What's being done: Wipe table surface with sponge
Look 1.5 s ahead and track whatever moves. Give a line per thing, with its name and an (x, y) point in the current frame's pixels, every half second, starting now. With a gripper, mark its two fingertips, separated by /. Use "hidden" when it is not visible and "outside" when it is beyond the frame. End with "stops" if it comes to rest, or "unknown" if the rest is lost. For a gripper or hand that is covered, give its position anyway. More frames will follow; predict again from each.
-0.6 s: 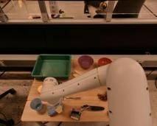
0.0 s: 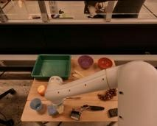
robot's right gripper: (58, 111)/(55, 106) (59, 111)/(55, 103) (61, 115)/(52, 100) (61, 116)/(52, 101)

